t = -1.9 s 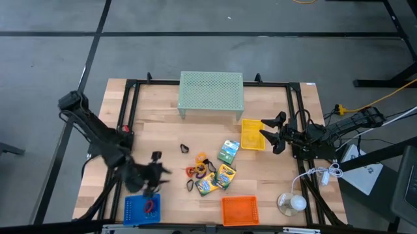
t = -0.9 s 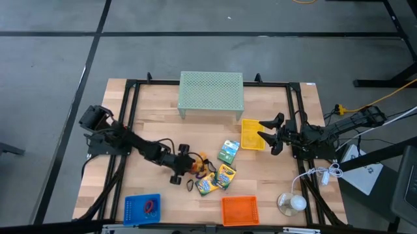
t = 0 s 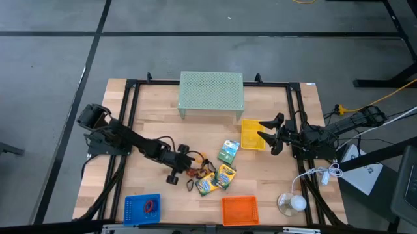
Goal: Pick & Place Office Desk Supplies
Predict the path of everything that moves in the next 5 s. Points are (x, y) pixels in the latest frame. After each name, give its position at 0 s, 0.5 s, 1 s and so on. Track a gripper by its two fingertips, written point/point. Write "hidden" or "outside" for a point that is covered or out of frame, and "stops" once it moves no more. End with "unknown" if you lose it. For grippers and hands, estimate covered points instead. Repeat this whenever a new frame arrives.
red hair tie: (192, 172) (183, 160) (183, 162) (182, 164) (180, 167) (175, 174) (155, 198) (152, 207) (153, 212) stops
robot's left gripper: (188, 171)/(188, 171) (179, 162)/(179, 162) (181, 164)/(180, 167) (183, 165)/(181, 172) (182, 169)/(182, 170) (176, 176)/(176, 177) (153, 198)/(153, 198) (147, 208)/(147, 208) (150, 208)/(148, 212) (166, 187)/(164, 194) (194, 160)/(193, 166)

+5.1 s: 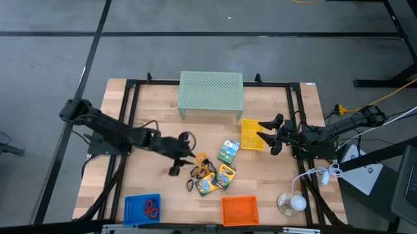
orange hair tie: (201, 158) (201, 158) (200, 157) (199, 155) (188, 164) (171, 181) (154, 197) (146, 201) (149, 204) stops
robot's left gripper: (197, 157)/(195, 163) (204, 153)/(203, 159) (205, 149)/(205, 154) (204, 151)/(204, 152) (199, 157)/(199, 157) (170, 183)/(170, 183) (157, 197)/(157, 197) (148, 203)/(148, 203) (150, 202)/(149, 205) (172, 178)/(171, 183) (192, 160)/(191, 165)

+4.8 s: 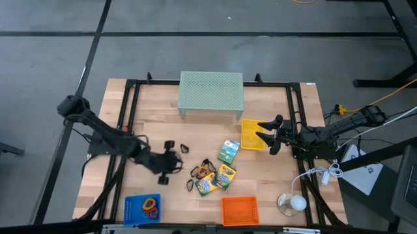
yellow hair tie: (203, 172) (203, 172) (203, 172) (203, 171) (203, 171) (202, 170) (199, 168) (196, 166) (195, 165) stops
robot's left gripper: (184, 163)/(184, 167) (201, 156)/(200, 160) (205, 162)/(204, 167) (202, 164)/(202, 169) (202, 166)/(202, 171) (202, 166)/(202, 169) (205, 160)/(204, 162) (197, 161)/(197, 162) stops

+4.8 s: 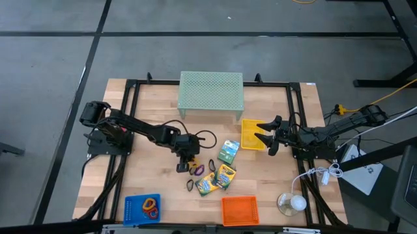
yellow hair tie: (194, 162) (189, 164) (184, 165) (158, 189) (144, 205) (140, 206) stops
robot's left gripper: (195, 158)/(195, 160) (196, 157)/(196, 157) (188, 158)/(188, 158) (156, 186)/(155, 187) (141, 202)/(141, 202) (140, 201)/(140, 205) (158, 183)/(158, 191) (195, 164)/(193, 170) (203, 163)/(201, 168) (205, 164)/(203, 169) (205, 165)/(204, 167)

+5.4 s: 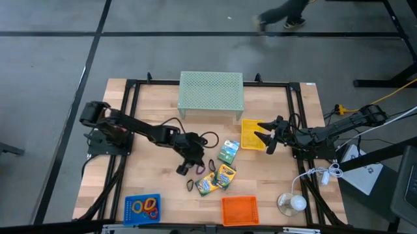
purple hair tie: (201, 169) (171, 189) (153, 212) (153, 211) (152, 209) (151, 205) stops
robot's left gripper: (204, 165)/(204, 165) (174, 187)/(174, 187) (160, 203)/(160, 203) (150, 201)/(150, 202) (151, 200)/(150, 204) (165, 191)/(163, 198) (193, 174)/(190, 180) (199, 152)/(198, 158) (192, 144)/(192, 150) (191, 148)/(190, 153) (188, 147)/(188, 152)

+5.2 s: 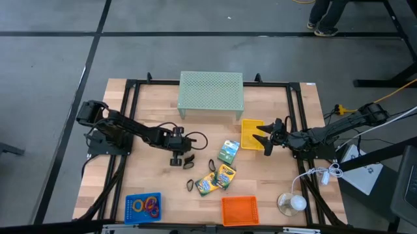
black hair tie: hidden (201, 153) (205, 163) (214, 185) (224, 203) (229, 205) (229, 206) (228, 209) (229, 211) stops
robot's left gripper: (187, 147)/(187, 149) (198, 150)/(198, 150) (209, 162)/(209, 162) (212, 187)/(212, 187) (224, 213)/(224, 213) (230, 207)/(230, 207) (230, 207)/(228, 208) (232, 205)/(227, 209) (225, 175)/(222, 181) (210, 159)/(209, 165) (215, 166)/(212, 172)

